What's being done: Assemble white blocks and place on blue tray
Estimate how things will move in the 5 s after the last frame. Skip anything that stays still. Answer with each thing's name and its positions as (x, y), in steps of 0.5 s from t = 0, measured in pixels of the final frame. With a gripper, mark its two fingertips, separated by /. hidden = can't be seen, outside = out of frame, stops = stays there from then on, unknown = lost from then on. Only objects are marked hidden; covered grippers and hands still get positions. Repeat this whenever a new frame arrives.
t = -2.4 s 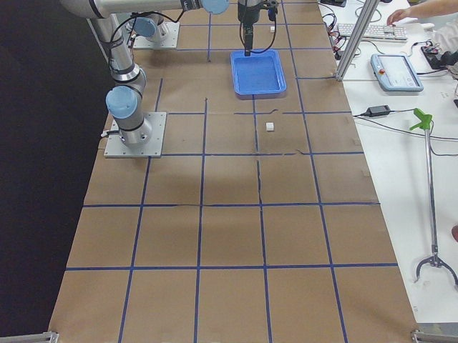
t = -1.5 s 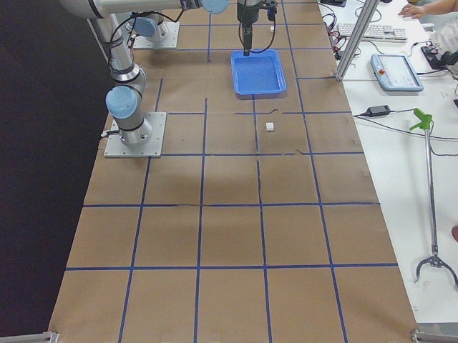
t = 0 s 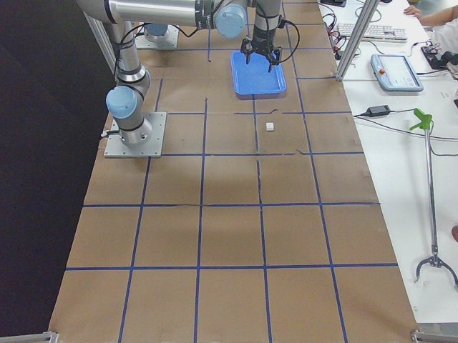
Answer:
white block: hidden hidden hidden hidden (273, 29) (272, 33) (270, 41) (269, 50) (261, 59) (253, 68) (253, 69)
left gripper: (270, 71)/(248, 64) (289, 83)/(266, 81) (300, 94)/(277, 96) (292, 104)/(272, 105) (284, 114)/(266, 115) (279, 120)/(263, 120) (277, 124)/(263, 124) (275, 127)/(263, 127) (274, 127)/(264, 127) (273, 125)/(266, 125) (274, 114)/(266, 114)
right gripper: outside outside (272, 16)/(272, 12) (272, 22)/(272, 18) (273, 29)/(273, 24) (271, 35)/(273, 32) (268, 42)/(273, 40) (265, 49)/(273, 49) (257, 59)/(265, 59) (249, 67)/(258, 67) (247, 66)/(260, 66)

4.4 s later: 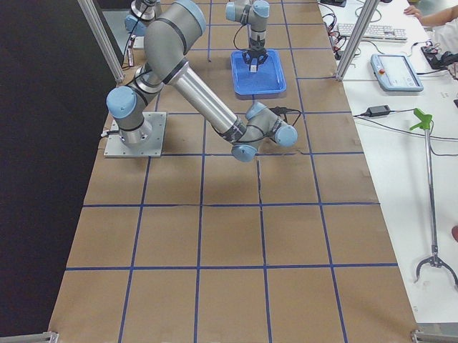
left gripper: (273, 126)/(266, 126) (274, 116)/(266, 116) (274, 106)/(266, 106) (269, 92)/(261, 92) (263, 78)/(255, 78) (259, 67)/(251, 67) (257, 67)/(249, 67) (257, 68)/(249, 68) stops

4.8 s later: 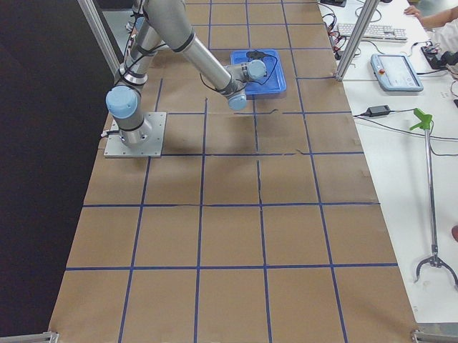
left gripper: (256, 71)/(248, 71) (256, 72)/(248, 72) (256, 72)/(248, 72) (256, 72)/(248, 72) (257, 72)/(248, 72) (258, 73)/(249, 72) (263, 76)/(251, 71) (267, 79)/(254, 70) (263, 78)/(252, 65) (252, 71)/(247, 57) (243, 63)/(245, 53)

